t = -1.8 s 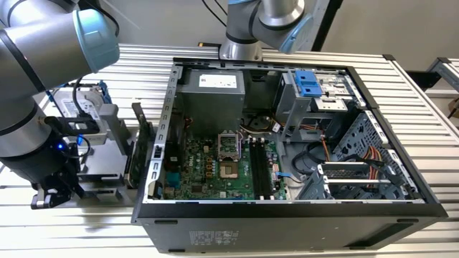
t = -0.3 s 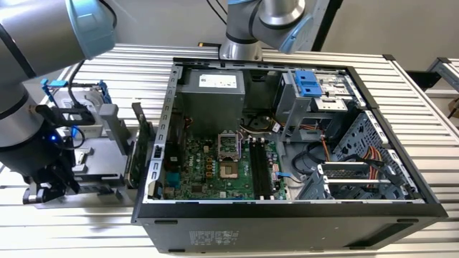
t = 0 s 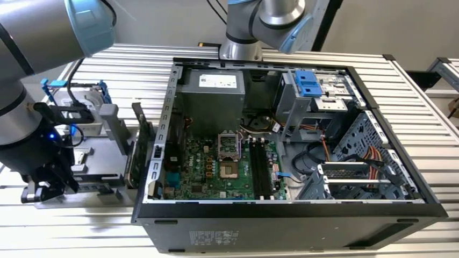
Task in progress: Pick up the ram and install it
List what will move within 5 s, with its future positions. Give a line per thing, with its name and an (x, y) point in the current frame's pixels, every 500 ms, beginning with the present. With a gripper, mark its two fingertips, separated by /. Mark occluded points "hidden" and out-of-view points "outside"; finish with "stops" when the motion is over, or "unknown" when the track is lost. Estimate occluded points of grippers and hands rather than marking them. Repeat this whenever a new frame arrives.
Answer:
RAM stick: (72, 188) (72, 188) (71, 186) (70, 184) (68, 182) (67, 180) (66, 180) (65, 179) (64, 178) (62, 176) (60, 175)
gripper: (71, 190)/(71, 190) (71, 190)/(71, 190) (70, 189)/(70, 189) (68, 186)/(68, 186) (65, 183)/(65, 183) (64, 182)/(64, 182) (64, 182)/(64, 182) (64, 181)/(64, 181) (62, 179)/(62, 179) (61, 178)/(61, 178) (59, 176)/(59, 176)

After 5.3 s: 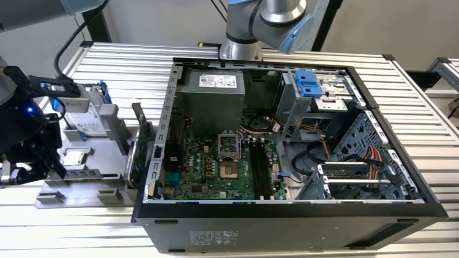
RAM stick: (60, 174) (58, 173) (57, 171) (56, 170) (55, 168) (54, 167) (53, 165) (51, 164) (50, 162) (49, 161) (47, 159)
gripper: (58, 175)/(58, 175) (57, 174)/(57, 174) (55, 172)/(55, 172) (54, 171)/(54, 171) (53, 169)/(53, 169) (51, 167)/(51, 167) (50, 166)/(50, 166) (48, 164)/(48, 164) (47, 163)/(47, 163) (46, 162)/(46, 162) (44, 160)/(44, 160)

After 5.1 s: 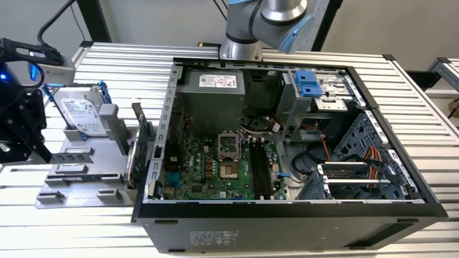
RAM stick: (47, 158) (43, 154) (39, 150) (37, 148) (34, 145) (32, 142) (29, 140) (28, 139) (27, 138) stops
gripper: (43, 159)/(43, 159) (39, 155)/(39, 155) (36, 150)/(36, 150) (33, 148)/(33, 148) (31, 145)/(31, 145) (29, 143)/(29, 143) (26, 140)/(26, 140) (25, 139)/(25, 139) (23, 137)/(23, 137) stops

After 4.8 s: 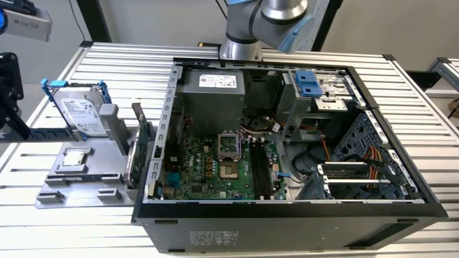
RAM stick: (24, 135) (28, 135) (34, 135) (43, 135) (51, 135) (58, 133) (64, 131) (70, 129) (76, 127) (85, 125) (93, 123)
gripper: (22, 135)/(22, 135) (23, 135)/(23, 135) (33, 135)/(33, 135) (43, 135)/(43, 135) (52, 135)/(52, 135) (56, 135)/(56, 135) (59, 134)/(59, 134) (68, 130)/(68, 130) (78, 127)/(78, 127) (87, 124)/(87, 124) (94, 121)/(94, 121)

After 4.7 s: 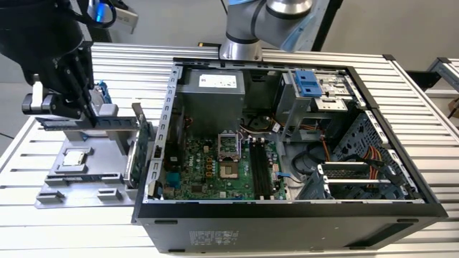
RAM stick: (88, 124) (96, 123) (104, 121) (111, 120) (119, 119) (131, 118) (145, 118) (158, 118) (174, 118) (189, 118) (204, 118)
gripper: (90, 123)/(90, 123) (96, 121)/(96, 121) (103, 119)/(103, 119) (111, 119)/(111, 119) (120, 118)/(120, 118) (131, 118)/(131, 118) (144, 118)/(144, 118) (160, 118)/(160, 118) (175, 118)/(175, 118) (190, 119)/(190, 119) (205, 119)/(205, 119)

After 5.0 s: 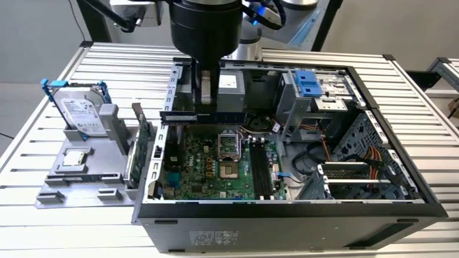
RAM stick: (204, 118) (220, 118) (235, 119) (250, 119) (261, 119) (272, 119) (281, 119) (287, 119) stops
gripper: (205, 119)/(205, 119) (220, 119)/(220, 119) (234, 119)/(234, 119) (248, 120)/(248, 120) (260, 120)/(260, 120) (271, 120)/(271, 120) (282, 120)/(282, 120) (286, 120)/(286, 120) stops

